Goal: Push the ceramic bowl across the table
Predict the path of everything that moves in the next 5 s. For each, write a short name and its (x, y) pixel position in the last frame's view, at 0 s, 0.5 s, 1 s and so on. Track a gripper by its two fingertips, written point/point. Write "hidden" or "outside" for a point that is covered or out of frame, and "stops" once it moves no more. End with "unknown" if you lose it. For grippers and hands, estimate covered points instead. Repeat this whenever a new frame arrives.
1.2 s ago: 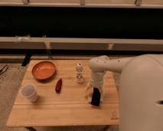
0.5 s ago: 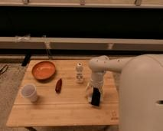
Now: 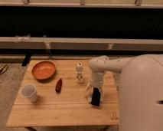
orange ceramic bowl: (44, 71) (44, 71) (44, 71) (44, 71) (44, 71) (44, 71) (44, 71) (44, 71) (44, 71) (44, 71) (45, 74)
robot's right gripper: (86, 92)/(103, 96) (86, 92)/(103, 96) (86, 92)/(103, 96) (85, 90)/(102, 93) (75, 78)/(93, 80) (59, 70)/(78, 69) (42, 71)/(60, 68) (30, 74)/(47, 70) (26, 78)/(42, 74) (30, 76)/(45, 73) (32, 80)/(48, 76)

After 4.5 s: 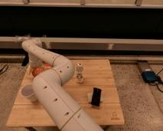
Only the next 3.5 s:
orange ceramic bowl: (44, 71) (45, 74) (47, 77) (50, 80) (54, 82) (60, 83) (65, 84) (67, 86)
translucent plastic cup: (30, 93) (30, 93) (30, 93) (31, 95) stops
dark red pepper: hidden hidden hidden hidden hidden (72, 95) (73, 96) (75, 98)
robot's right gripper: (30, 76)/(45, 73) (32, 80)/(48, 76) (32, 91)/(49, 85) (38, 94)/(54, 88) (44, 93)/(60, 89) (51, 94)/(67, 90) (52, 95)/(69, 92) (50, 101)/(67, 97)

